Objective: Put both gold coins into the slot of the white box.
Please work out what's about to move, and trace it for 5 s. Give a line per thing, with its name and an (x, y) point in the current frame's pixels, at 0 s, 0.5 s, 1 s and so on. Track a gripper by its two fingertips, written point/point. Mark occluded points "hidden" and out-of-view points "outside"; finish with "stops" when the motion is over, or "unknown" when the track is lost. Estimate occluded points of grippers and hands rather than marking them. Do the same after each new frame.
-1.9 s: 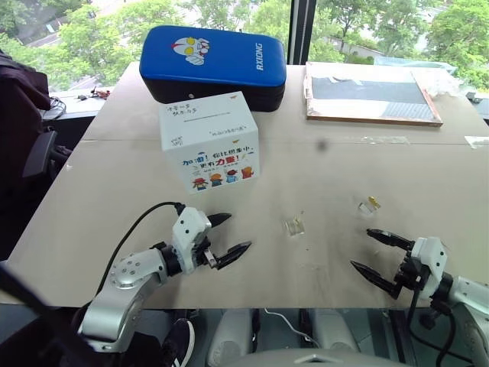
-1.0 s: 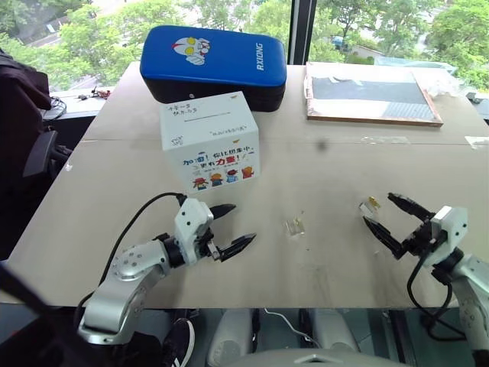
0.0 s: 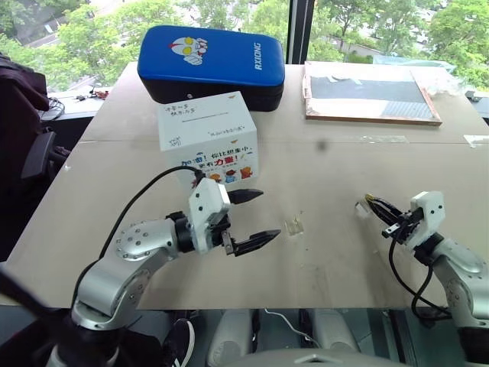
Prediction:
gold coin: (371, 200) (328, 173) (304, 175) (296, 175) (292, 174) (290, 174) (249, 131) (205, 90) (199, 108) hidden hidden
left gripper: (264, 192)/(280, 230) (282, 155)/(297, 169) (288, 152)/(290, 157) (292, 158)/(295, 161) (291, 161)/(293, 163) (288, 162)/(290, 165) (252, 120)/(254, 123) (210, 80)/(212, 84) (206, 102)/(206, 105) (206, 112)/(208, 115) (204, 98)/(212, 115)
right gripper: (371, 198)/(368, 200) (330, 173)/(327, 175) (306, 175)/(303, 177) (298, 175)/(295, 177) (291, 173)/(289, 176) (291, 173)/(285, 179) (306, 157)/(297, 173) (321, 138)/(307, 162) (318, 132)/(300, 166) (316, 135)/(298, 168) (315, 142)/(298, 175)

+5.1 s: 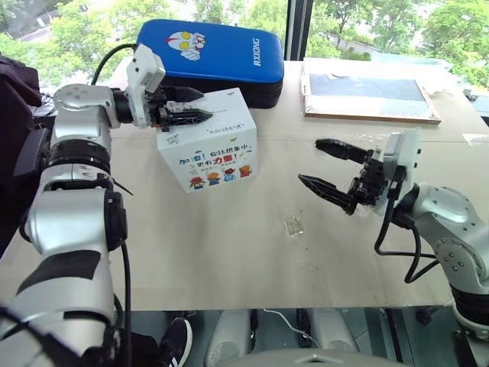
gold coin: (296, 223) (291, 222) (296, 221) (295, 217) (294, 210) (286, 189) (276, 166) (278, 168) (277, 168) (263, 151) (214, 105)
left gripper: (204, 95)/(212, 115) (243, 160)/(239, 187) (248, 210)/(258, 229) (251, 214)/(258, 236) (249, 213)/(255, 237) (254, 188)/(262, 207) (264, 157)/(271, 167) (273, 163)/(275, 165) (272, 162)/(274, 164) (258, 145)/(260, 148) (209, 100)/(210, 103)
right gripper: (315, 143)/(298, 176) (301, 199)/(289, 229) (299, 204)/(284, 229) (292, 211)/(290, 216) (292, 205)/(290, 209) (285, 181)/(283, 185) (276, 155)/(275, 159) (278, 156)/(277, 160) (279, 154)/(277, 159) (291, 139)/(282, 150) (315, 122)/(300, 139)

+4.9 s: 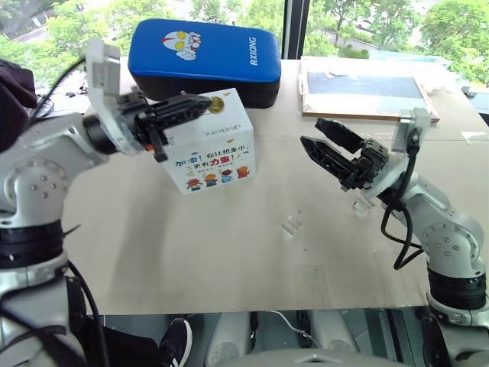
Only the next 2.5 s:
gold coin: (215, 105) (208, 108) (200, 111) (196, 113) hidden hidden
left gripper: (210, 99)/(212, 102) (203, 104)/(204, 107) (196, 110)/(197, 113) (193, 114)/(194, 116) (201, 82)/(204, 96) (231, 144)/(239, 164)
right gripper: (316, 122)/(300, 138) (315, 122)/(297, 145) (314, 123)/(293, 153) (314, 123)/(291, 157) (317, 134)/(295, 167) (337, 177)/(319, 205)

